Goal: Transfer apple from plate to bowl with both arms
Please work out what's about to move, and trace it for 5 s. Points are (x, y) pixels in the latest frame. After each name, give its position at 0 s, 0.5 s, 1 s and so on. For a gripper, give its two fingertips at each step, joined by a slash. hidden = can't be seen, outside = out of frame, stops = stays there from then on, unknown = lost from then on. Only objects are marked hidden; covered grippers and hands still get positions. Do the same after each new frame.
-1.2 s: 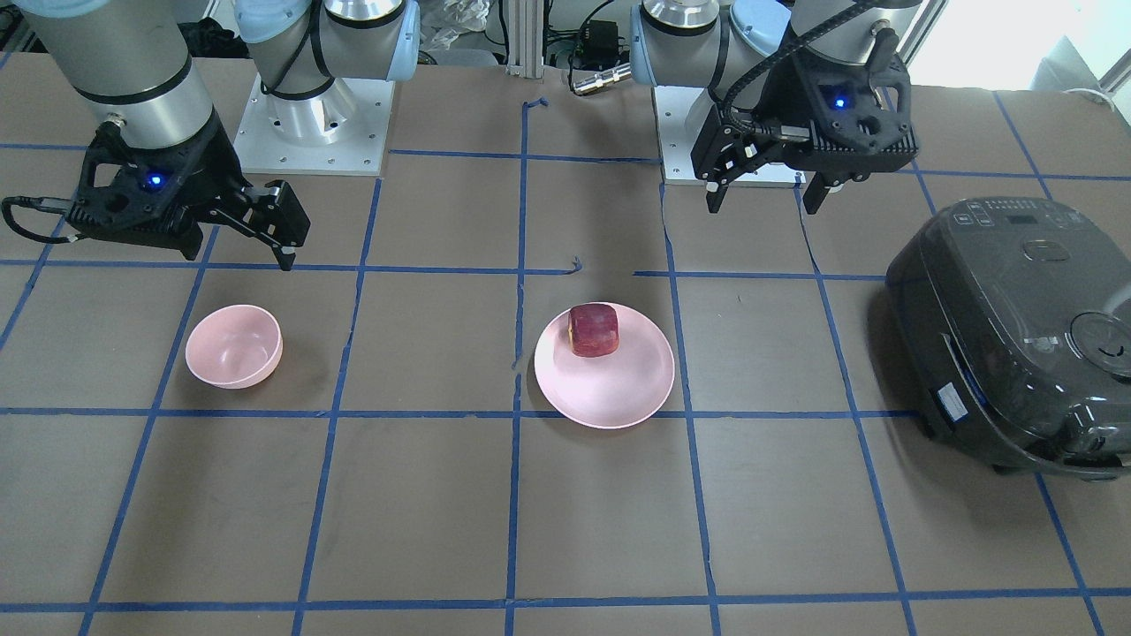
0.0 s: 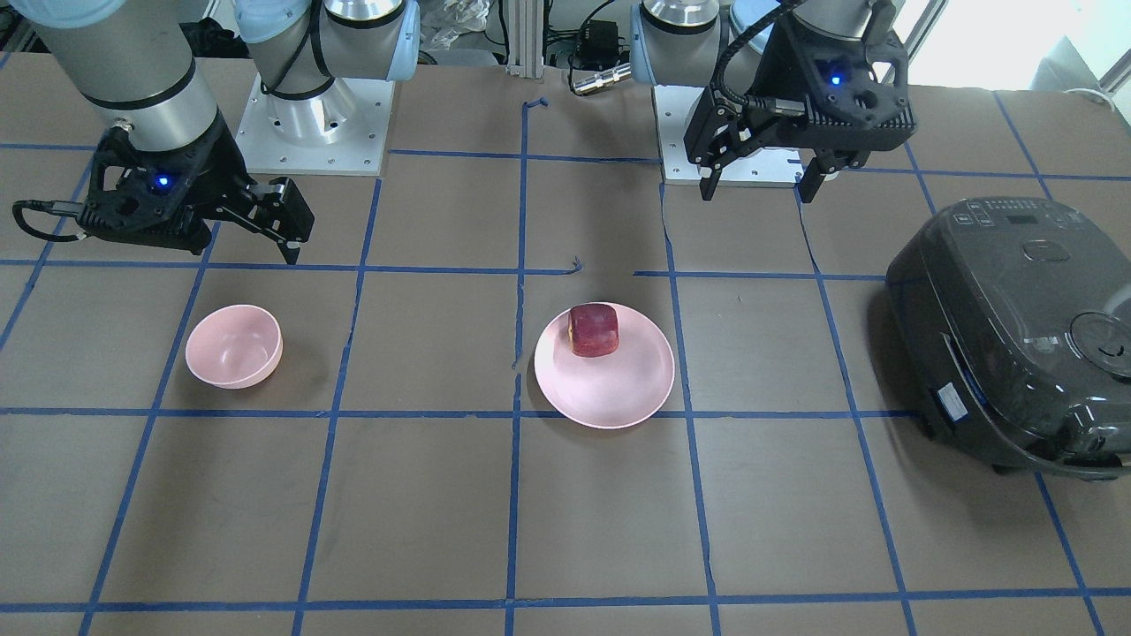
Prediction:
red apple: (594, 329) (594, 329) (594, 329) (593, 329) (582, 335) (572, 340) (558, 344) (533, 342) (508, 340) (498, 339) (498, 339)
small pink bowl: (233, 346) (233, 346) (233, 346) (233, 346) (233, 346) (233, 346) (233, 346) (233, 346) (233, 346) (231, 343) (260, 339)
robot's left gripper: (796, 205)/(707, 203) (739, 230)/(656, 236) (651, 287)/(583, 299) (632, 311)/(572, 324) (616, 324)/(559, 335) (615, 336)/(572, 343) (566, 340)/(521, 352) (515, 329)/(469, 346) stops
robot's right gripper: (292, 258)/(206, 249) (295, 259)/(211, 251) (288, 260)/(202, 250) (282, 257)/(195, 246) (274, 257)/(186, 245) (219, 276)/(132, 259) (180, 309)/(98, 298) (207, 337)/(135, 332) (222, 341)/(157, 340) (220, 342)/(186, 342) (218, 348)/(211, 347)

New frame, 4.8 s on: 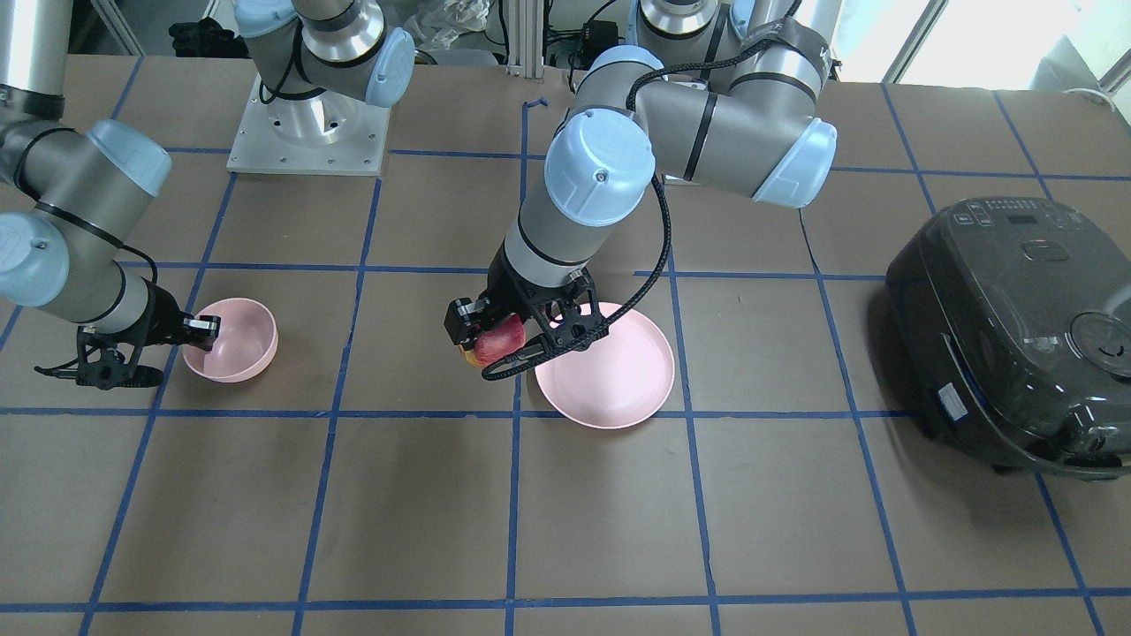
red apple: (498, 339) (498, 339) (498, 339) (498, 339) (492, 339) (467, 338) (442, 336) (426, 337) stops
small pink bowl: (230, 339) (298, 339) (366, 338) (427, 339) stops
robot's left gripper: (510, 328)/(464, 346) (509, 329)/(462, 347) (509, 329)/(462, 346) (509, 330)/(462, 347) (506, 328)/(460, 346) (460, 306)/(417, 328) (438, 308)/(397, 330) (444, 316)/(396, 340) (455, 318)/(395, 345) (517, 298)/(449, 318) (648, 229)/(571, 234)
robot's right gripper: (211, 343)/(201, 343) (257, 352)/(253, 352) (360, 346)/(357, 346) (401, 340)/(397, 340) (391, 355)/(343, 354) (268, 365)/(197, 354) (225, 339)/(147, 326) (213, 318)/(132, 304) (256, 281)/(171, 273) (293, 252)/(205, 248) (297, 230)/(210, 226)

